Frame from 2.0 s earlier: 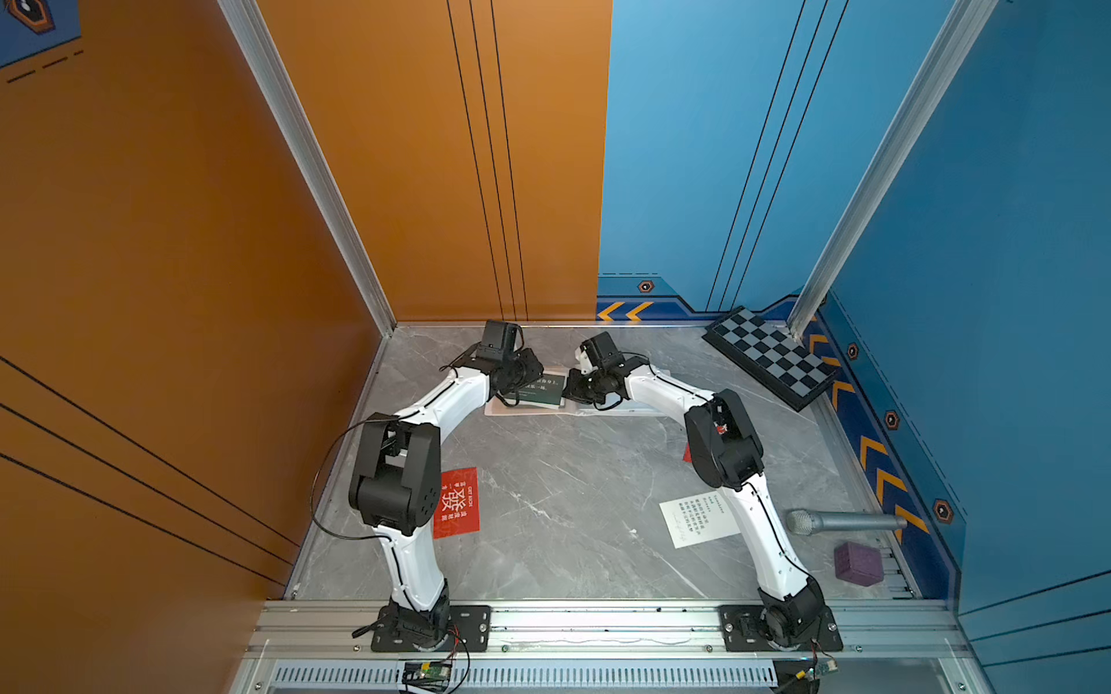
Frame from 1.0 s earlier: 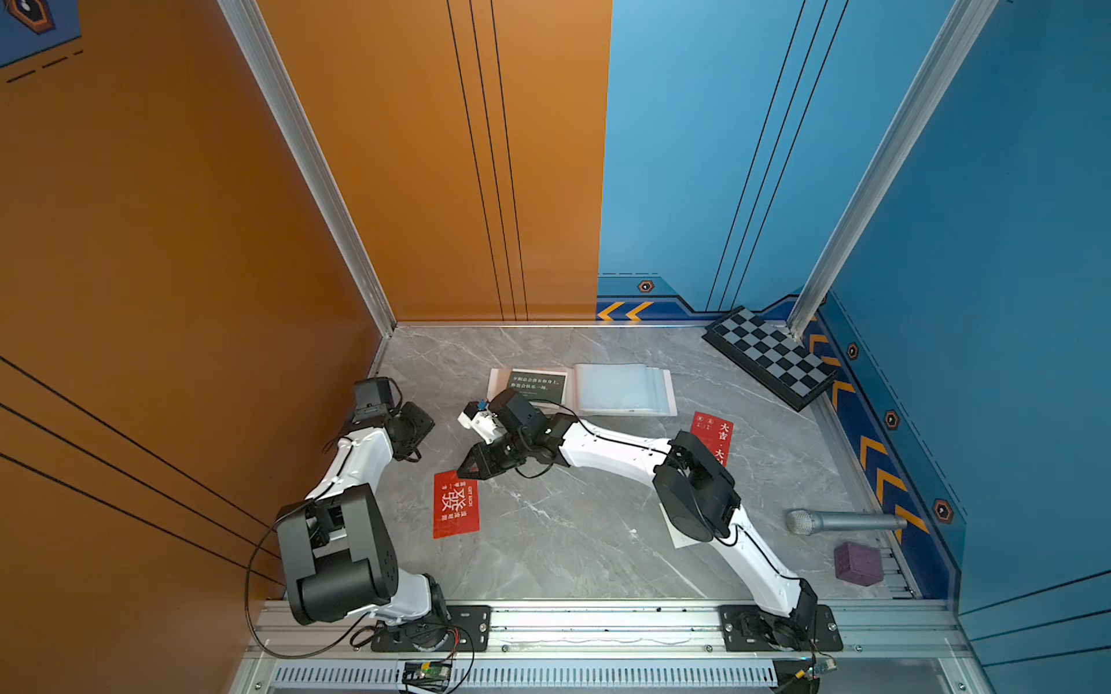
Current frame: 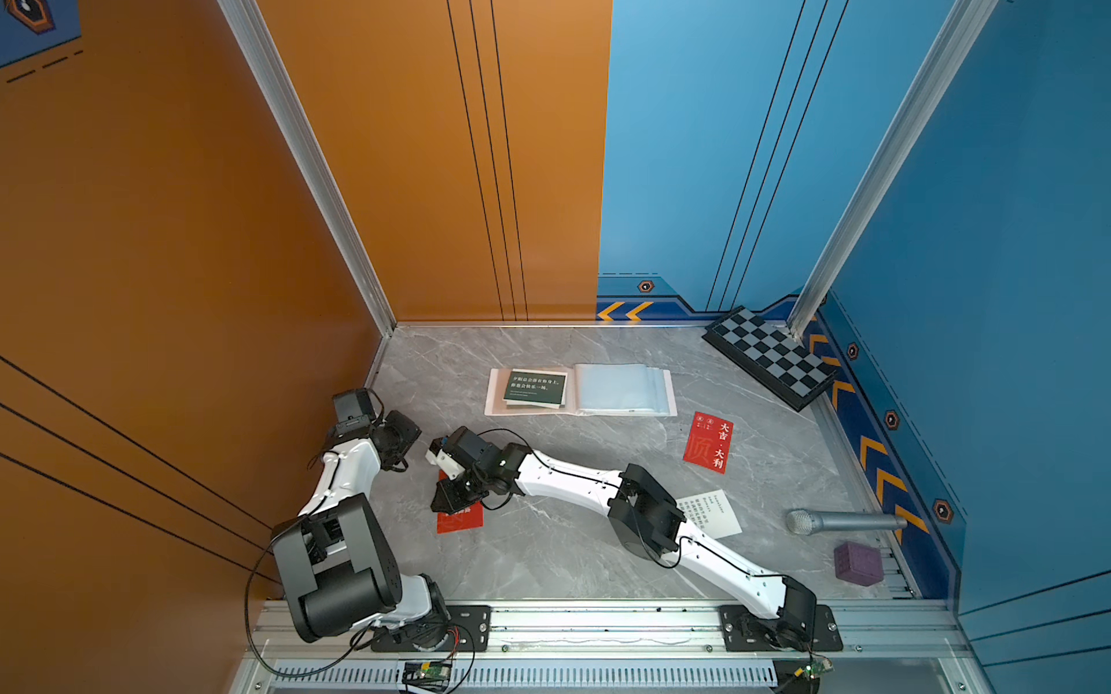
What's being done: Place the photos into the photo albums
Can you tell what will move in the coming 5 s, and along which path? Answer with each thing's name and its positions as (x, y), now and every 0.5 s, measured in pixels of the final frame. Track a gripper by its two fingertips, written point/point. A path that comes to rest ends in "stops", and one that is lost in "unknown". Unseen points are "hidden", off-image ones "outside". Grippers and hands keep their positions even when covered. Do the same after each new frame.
red card with large character: (458, 498) (481, 493) (481, 493) (481, 492) (504, 471) (530, 453) stops
left gripper: (420, 430)/(417, 437) (450, 429)/(446, 435) (457, 427)/(454, 434) (454, 427)/(450, 434) (451, 427)/(448, 434) (482, 433)/(478, 440) (501, 440)/(497, 445) (506, 444)/(502, 449) stops
right gripper: (431, 507)/(436, 512) (497, 489)/(502, 494) (468, 493)/(473, 498) (454, 505)/(460, 510) (498, 493)/(504, 498) (561, 465)/(564, 471) (570, 446)/(573, 451) (562, 444)/(565, 451) (558, 443)/(560, 449) stops

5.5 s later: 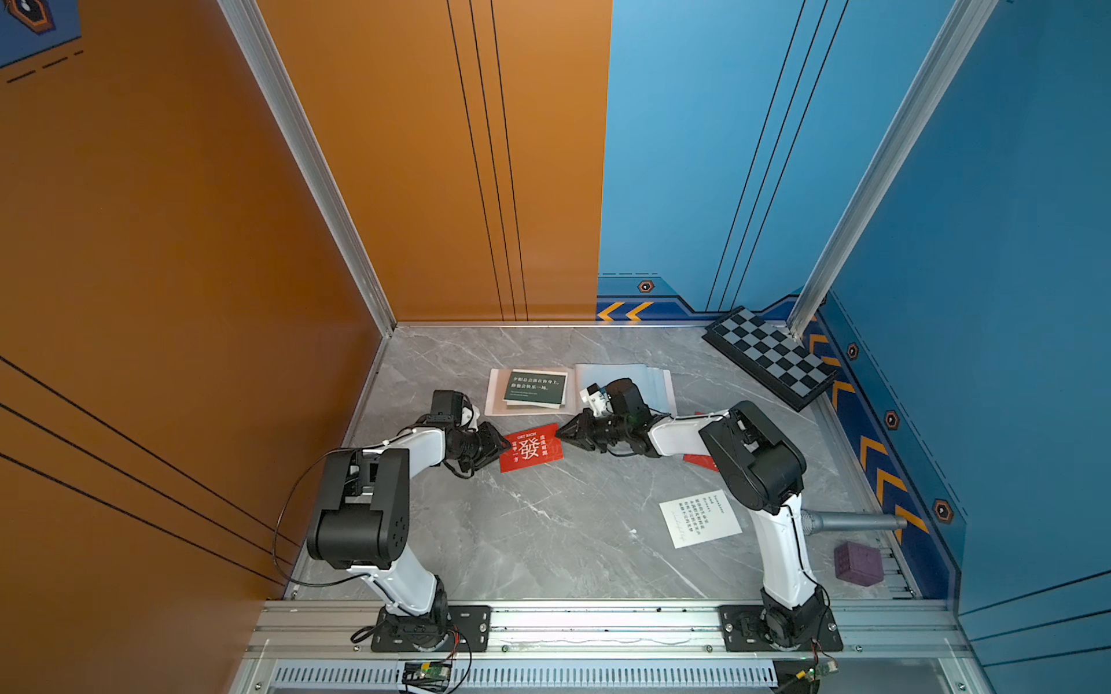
red card with large character: (530, 446) (530, 442) (530, 442) (546, 427) (562, 411) (573, 416) (572, 408) (572, 405) (576, 402) (576, 401) (550, 394)
left gripper: (510, 446)/(509, 449) (510, 444)/(509, 448) (512, 442)/(510, 446) (511, 431)/(510, 436) (510, 420)/(509, 427) (528, 416)/(523, 425) (541, 414)/(536, 424) (553, 410)/(550, 415) (550, 411)/(549, 414) (550, 409)/(549, 413) (530, 401)/(528, 404)
right gripper: (555, 432)/(557, 437) (554, 427)/(555, 430) (552, 429)/(554, 432) (569, 413)/(571, 416) (587, 397)/(588, 401) (596, 400)/(598, 404) (596, 394)/(598, 397) (597, 390)/(599, 396) (603, 389)/(605, 396) (604, 392)/(608, 399) (616, 403)/(620, 411)

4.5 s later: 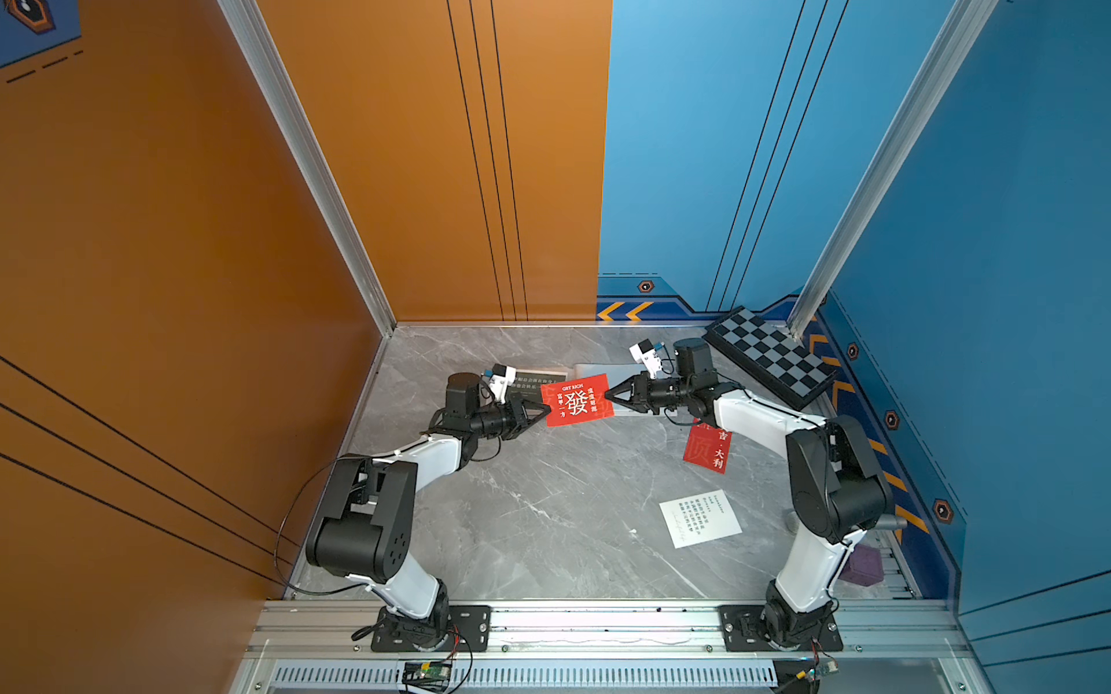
red card with large character: (576, 401) (550, 394) (540, 379) (540, 377) (542, 378) (542, 378) (542, 377) (543, 378) stops
left gripper: (550, 409)/(549, 413) (530, 401)/(528, 404) (520, 385)/(519, 389) (522, 383)/(520, 387) (526, 383)/(524, 387) (526, 382)/(524, 385) (526, 380)/(524, 384) (527, 383)/(526, 386) stops
right gripper: (604, 392)/(608, 399) (616, 403)/(620, 411) (622, 416)/(626, 423) stops

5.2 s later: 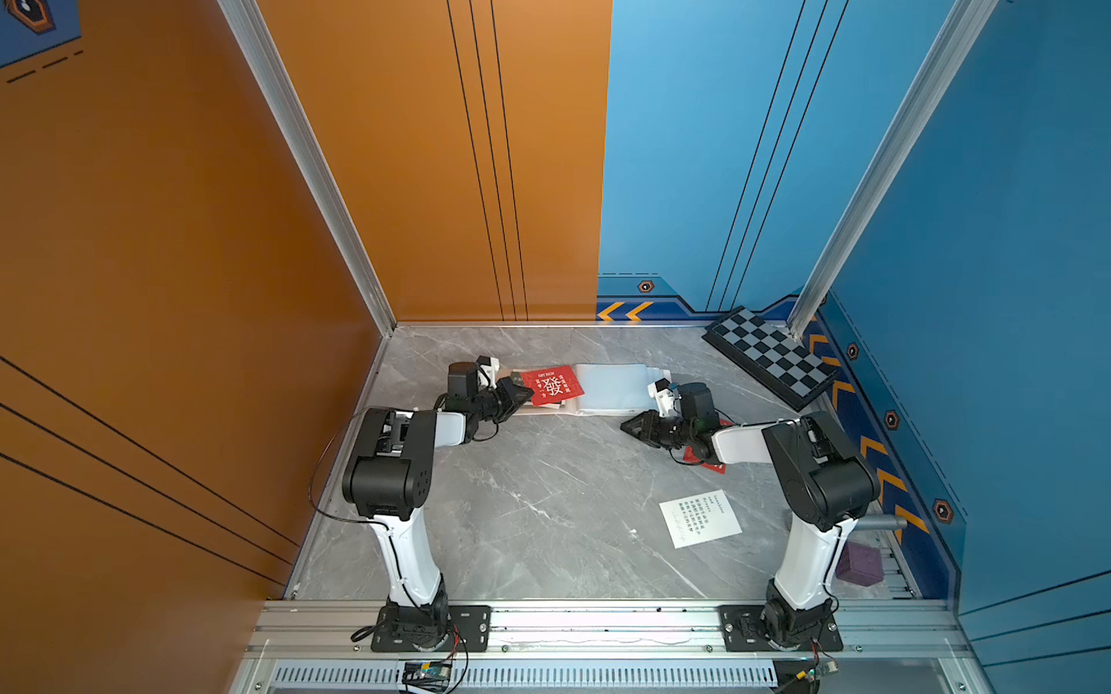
red card with large character: (550, 385) (553, 388) (557, 390) (564, 395) (571, 390) (579, 388) (589, 386) (601, 385) stops
left gripper: (533, 390)/(531, 394) (535, 391)/(534, 395) (538, 392)/(536, 395) (543, 395)/(541, 399) (553, 391)/(551, 394) (561, 387)/(559, 390) (571, 384)/(569, 388) (585, 383)/(583, 386) (589, 381)/(587, 386) (587, 380)/(584, 387) (588, 363)/(584, 370)

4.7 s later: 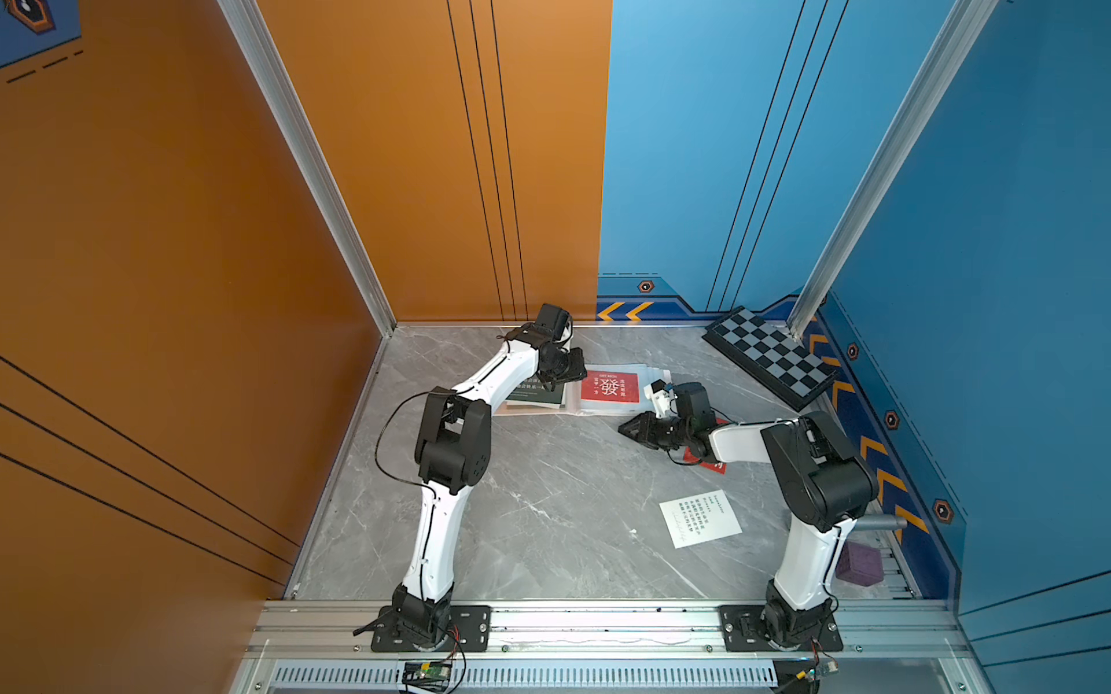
right gripper: (618, 427)/(621, 432) (634, 411)/(637, 418) (640, 390)/(643, 397) (641, 383)/(644, 390) (638, 384)/(641, 391) (635, 385)/(638, 392) (634, 384)/(637, 391) (632, 384)/(636, 390) (628, 382)/(630, 386) (622, 375)/(624, 378) (611, 369)/(613, 372)

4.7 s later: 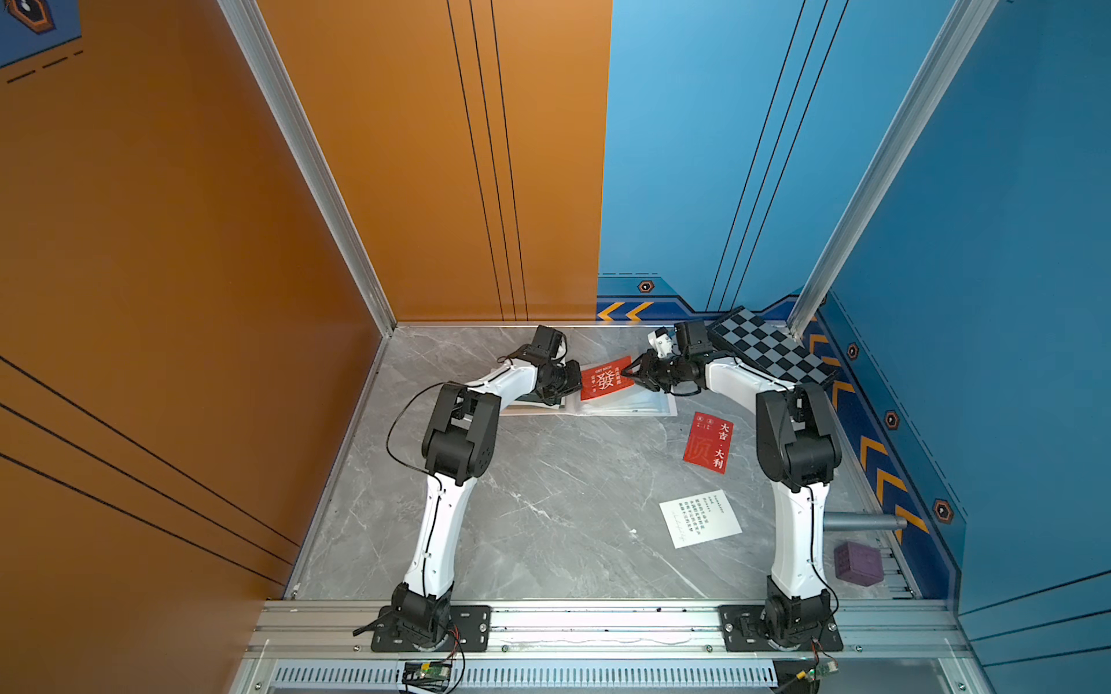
red card with large character: (608, 378) (601, 376) (595, 373) (580, 369) (561, 373) (543, 383) stops
left gripper: (580, 385)/(575, 390) (581, 387)/(575, 392) (581, 388)/(576, 394) (577, 386)/(572, 391) (553, 385)/(548, 392) (509, 385)/(506, 392) (522, 392)/(519, 401) (550, 401)/(547, 413) stops
right gripper: (620, 371)/(621, 375) (607, 367)/(609, 371) (594, 363)/(596, 367) (578, 352)/(580, 355) (550, 356)/(551, 359) (531, 362)/(535, 368) (572, 396)/(577, 402) (628, 437)/(632, 442) (658, 463)/(661, 468) (687, 488)/(691, 494) (717, 514)/(720, 520)

